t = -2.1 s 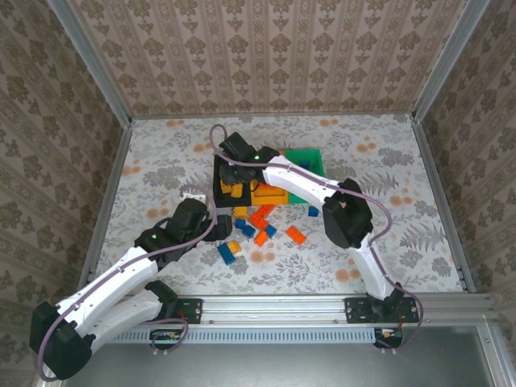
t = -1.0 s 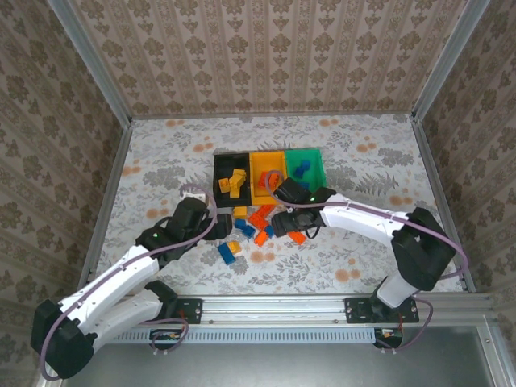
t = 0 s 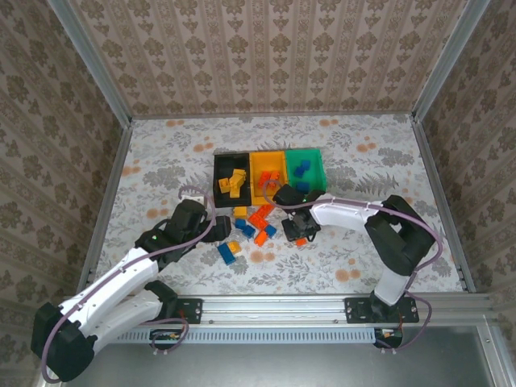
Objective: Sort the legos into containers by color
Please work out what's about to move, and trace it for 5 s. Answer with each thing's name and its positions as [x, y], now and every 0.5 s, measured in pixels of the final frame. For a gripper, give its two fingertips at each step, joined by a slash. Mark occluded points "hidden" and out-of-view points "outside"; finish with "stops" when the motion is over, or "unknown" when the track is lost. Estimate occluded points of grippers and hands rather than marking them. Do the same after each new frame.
long orange brick: [299, 237] [276, 201] [265, 177] [265, 177] [265, 177] [265, 177] [265, 177] hidden hidden [264, 177] [264, 176]
short orange brick: [261, 238] [261, 238] [261, 238] [261, 238] hidden hidden hidden hidden hidden [276, 188] hidden
robot's left gripper: [197, 223]/[225, 222] [198, 222]/[226, 221] [199, 223]/[227, 222] [203, 230]/[230, 231] [240, 226]/[260, 235] [257, 230]/[268, 238] [259, 236]/[265, 241] [261, 202]/[268, 205] [268, 172]/[275, 174] [263, 159]/[288, 166] [237, 193]/[265, 201]
robot's right gripper: [292, 235]/[301, 232] [267, 190]/[276, 188] [260, 168]/[273, 166] [261, 175]/[284, 172] [284, 197]/[307, 196] [302, 188]/[325, 190] [307, 185]/[330, 188] [313, 183]/[336, 187] [314, 189]/[337, 193] [310, 198]/[333, 202] [304, 210]/[324, 211]

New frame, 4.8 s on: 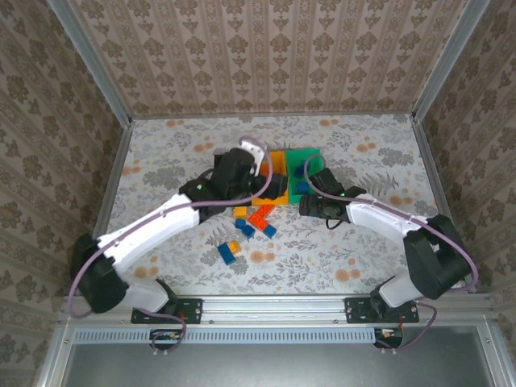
small blue brick: [270, 231] [270, 231] [270, 231] [270, 231] [270, 231] [270, 231] hidden hidden hidden hidden [300, 182]
robot's left gripper: [254, 169]/[282, 178] [220, 208]/[249, 213] [214, 213]/[242, 216] [212, 215]/[241, 217] [207, 219]/[236, 221] [197, 217]/[226, 216] [192, 220]/[221, 218] [191, 222]/[220, 219] [193, 222]/[221, 219] [194, 222]/[222, 219] [197, 224]/[225, 223]
robot's right gripper: [306, 207]/[327, 209] [306, 208]/[319, 209] [309, 203]/[318, 204] [296, 170]/[306, 170] [294, 165]/[311, 167] [275, 199]/[297, 195] [263, 233]/[282, 223] [264, 234]/[275, 226] [269, 228]/[277, 223] [297, 175]/[306, 175] [290, 171]/[311, 173]

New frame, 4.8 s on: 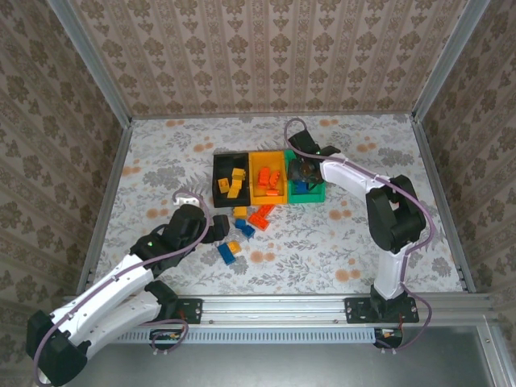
yellow brick: [234, 247] hidden hidden hidden hidden hidden hidden hidden [227, 173] stops
robot's left gripper: [194, 222]/[222, 220] [211, 231]/[239, 235] [229, 237]/[249, 248] [228, 243]/[242, 251] [232, 241]/[241, 247] [222, 187]/[232, 188] [221, 166]/[234, 167] [216, 167]/[245, 170] [213, 238]/[240, 241] [216, 254]/[241, 254] [218, 254]/[232, 256]
robot's right gripper: [294, 174]/[311, 175] [289, 181]/[311, 183] [293, 189]/[314, 190] [294, 186]/[316, 188] [296, 183]/[318, 186] [299, 184]/[321, 187] [299, 185]/[321, 187] stops

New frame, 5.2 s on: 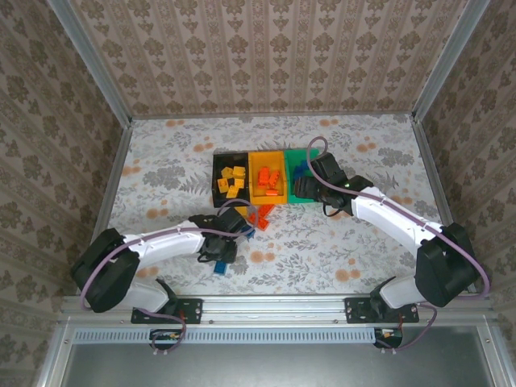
long blue brick: [222, 264] [236, 250] [280, 182] [298, 168] stops
long orange brick: [258, 221] [258, 221] [258, 221] [258, 221] [258, 221] [258, 221] [258, 221] [258, 221] [257, 223] [257, 223] [260, 241]
robot's left gripper: [220, 254]/[230, 256] [236, 238]/[244, 240] [279, 171]/[287, 173] [298, 149]/[307, 151] [286, 141]/[311, 145] [233, 178]/[261, 183] [198, 216]/[226, 217] [191, 221]/[219, 220] stops
robot's right gripper: [302, 187]/[324, 189] [306, 183]/[328, 186] [317, 190]/[340, 194] [320, 191]/[343, 195] [317, 192]/[341, 197] [281, 214]/[304, 213] [257, 224]/[275, 220] [259, 224]/[274, 216] [259, 229]/[271, 219] [259, 227]/[268, 220] [263, 248]/[269, 243]

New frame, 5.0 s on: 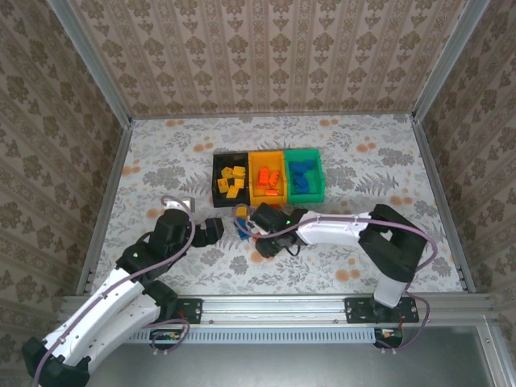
long orange brick: [260, 241] hidden [263, 184] [263, 184] [263, 185] [263, 186] hidden hidden hidden hidden [263, 186]
robot's left gripper: [190, 224]/[218, 222] [193, 226]/[220, 223] [193, 227]/[220, 223] [195, 230]/[222, 226] [218, 224]/[241, 227] [230, 218]/[247, 222] [234, 220]/[243, 222] [246, 213]/[254, 216] [290, 165]/[298, 168] [295, 154]/[315, 159] [269, 165]/[297, 174]
robot's right gripper: [263, 247]/[269, 242] [266, 214]/[273, 210] [262, 177]/[270, 175] [255, 174]/[274, 172] [268, 184]/[289, 183] [273, 187]/[294, 187] [277, 185]/[299, 185] [296, 186]/[317, 188] [316, 194]/[338, 199] [318, 194]/[340, 200] [312, 197]/[335, 202]

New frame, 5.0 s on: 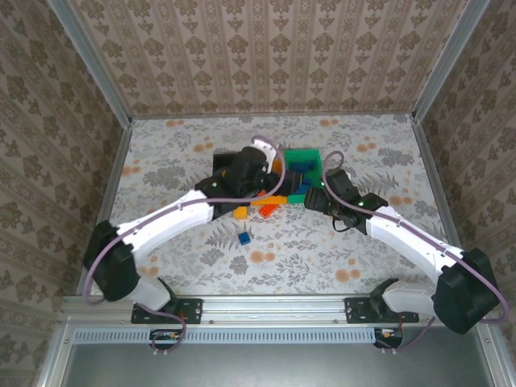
robot's left gripper: [269, 166]/[296, 175] [201, 210]/[230, 212] [176, 224]/[205, 219] [176, 227]/[205, 222] [180, 230]/[209, 225] [187, 228]/[215, 224] [192, 230]/[219, 226] [216, 217]/[241, 219] [231, 213]/[249, 218] [237, 211]/[249, 214] [234, 210]/[246, 212]
robot's right gripper: [312, 197]/[334, 202] [267, 221]/[289, 218] [235, 241]/[254, 232] [244, 240]/[254, 235] [257, 231]/[265, 228] [298, 186]/[306, 186] [292, 173]/[311, 174] [292, 178]/[313, 180] [296, 181]/[317, 184] [296, 178]/[317, 181] [299, 184]/[319, 187]

